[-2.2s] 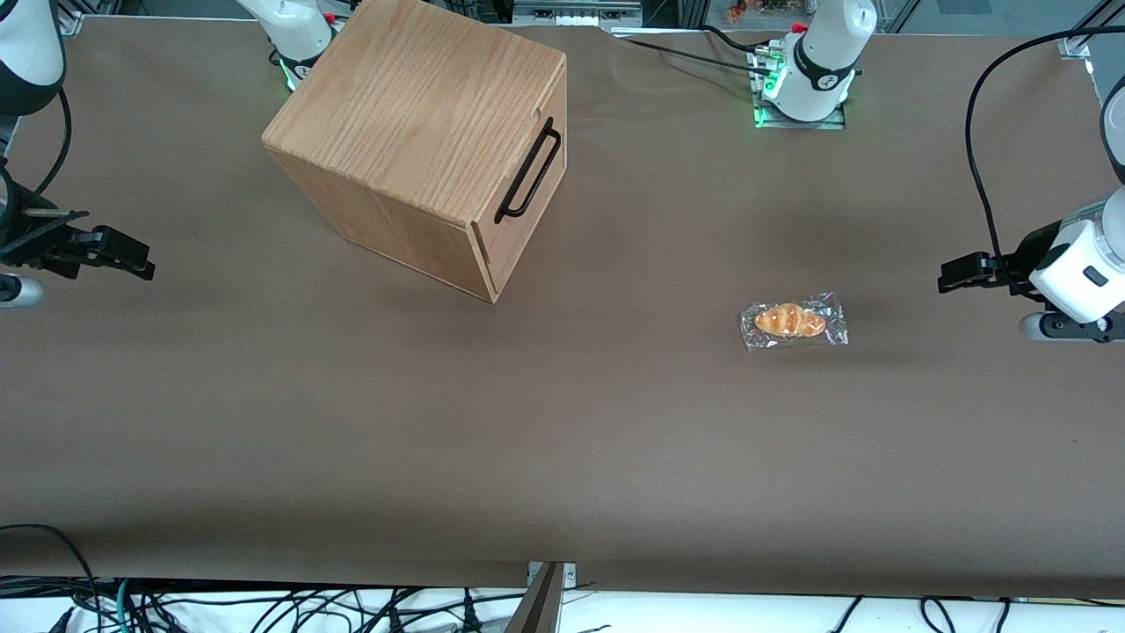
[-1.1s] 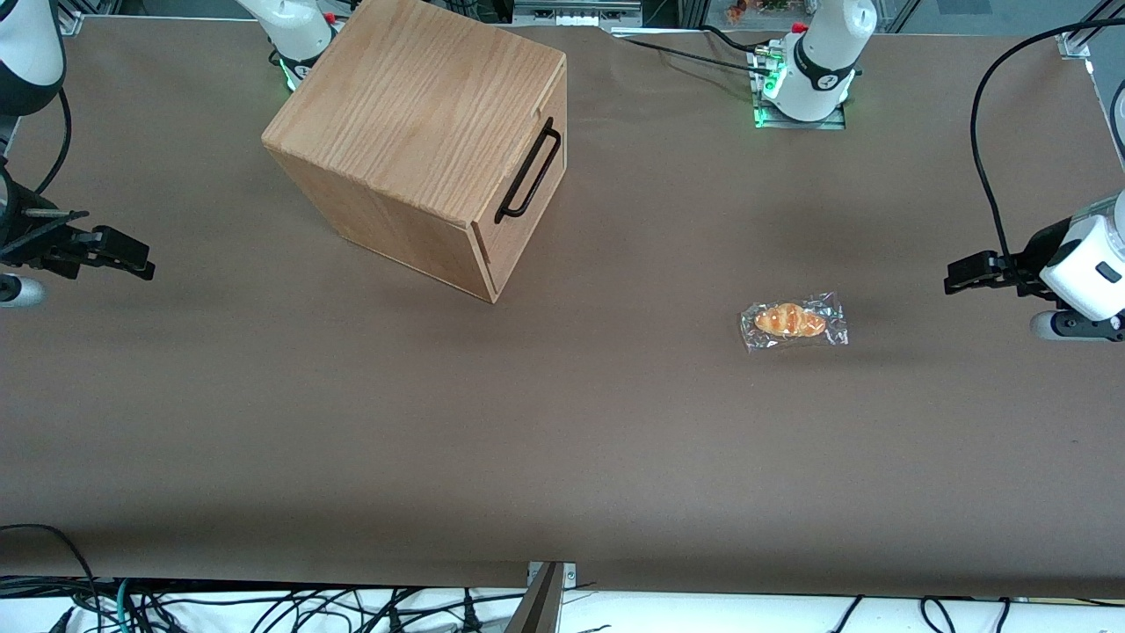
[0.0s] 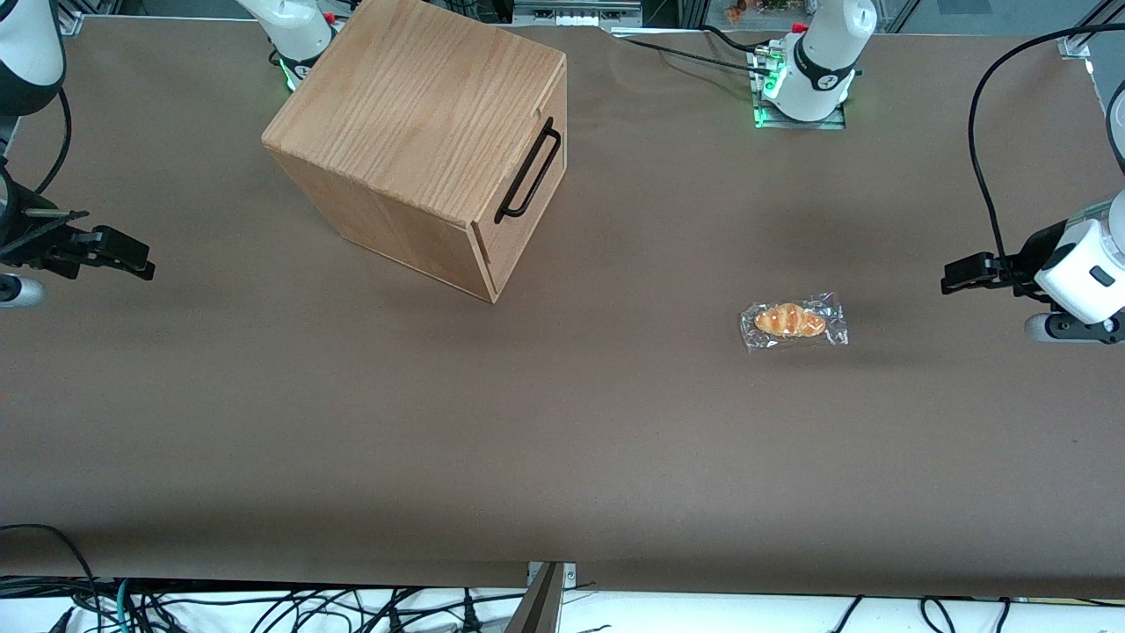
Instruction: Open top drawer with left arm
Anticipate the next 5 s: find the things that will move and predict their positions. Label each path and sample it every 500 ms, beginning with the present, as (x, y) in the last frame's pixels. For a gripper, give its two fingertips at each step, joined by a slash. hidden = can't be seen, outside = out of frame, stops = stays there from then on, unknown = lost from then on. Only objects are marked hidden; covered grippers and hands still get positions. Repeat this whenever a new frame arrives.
gripper: (946, 286)/(1013, 288) (899, 276)/(965, 284) (810, 257)/(871, 273) (714, 224)/(774, 240) (648, 208)/(706, 223) (579, 191)/(637, 205) (556, 181)/(612, 196) (542, 182)/(595, 197) (538, 183)/(590, 198) (528, 177)/(579, 194) (528, 179)/(579, 195)

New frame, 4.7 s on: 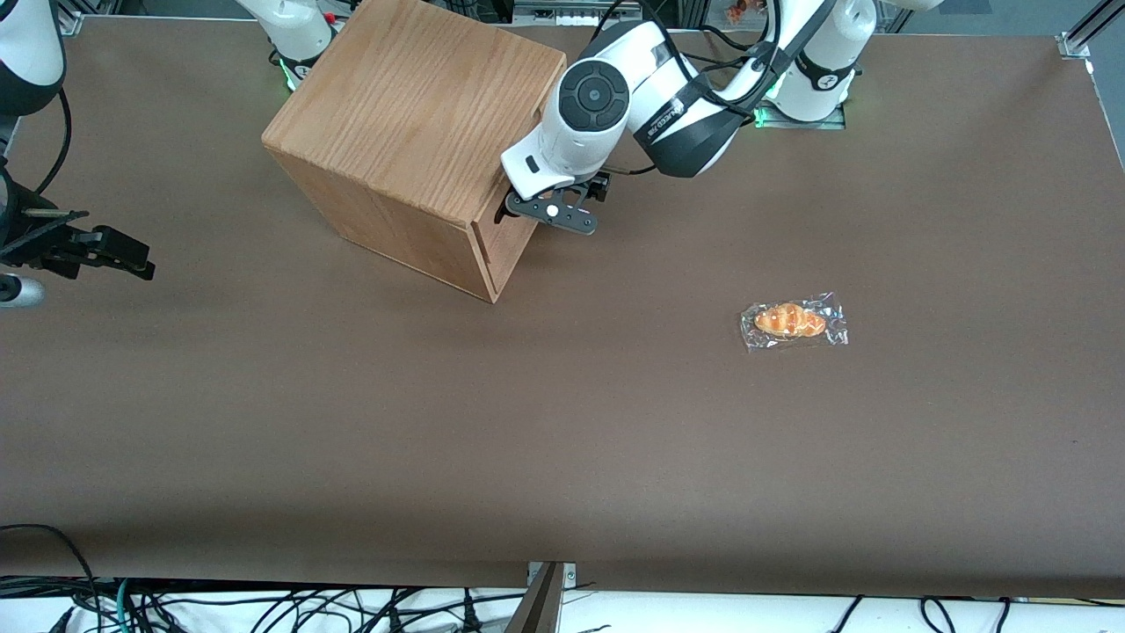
wooden top drawer with black handle: (436, 128) (436, 128) (436, 128) (437, 130) (447, 133) (465, 141) (485, 150) (501, 156) (504, 157) (509, 159) (519, 163)
gripper: (528, 178)/(579, 194) (528, 180)/(579, 196) (532, 184)/(582, 199) (533, 186)/(584, 201) (541, 194)/(592, 209) (557, 204)/(608, 216) (580, 215)/(633, 225) (595, 221)/(647, 230) (596, 221)/(648, 229) (599, 218)/(652, 226) (614, 224)/(667, 231)

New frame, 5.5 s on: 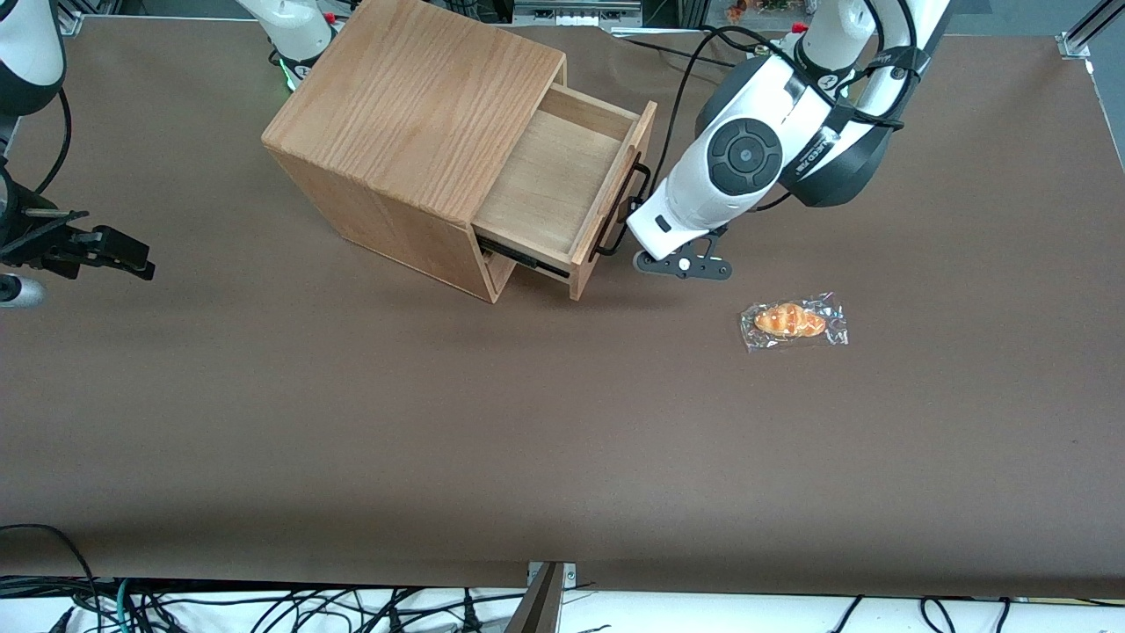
gripper: (634, 223)/(689, 230) (665, 229)/(721, 234) (709, 233)/(768, 234) (764, 245)/(826, 240) (833, 257)/(897, 252) (917, 264)/(983, 261) (946, 270)/(1016, 267) (953, 284)/(1022, 283) (932, 272)/(997, 274) (943, 267)/(1006, 271) (942, 260)/(1006, 265)

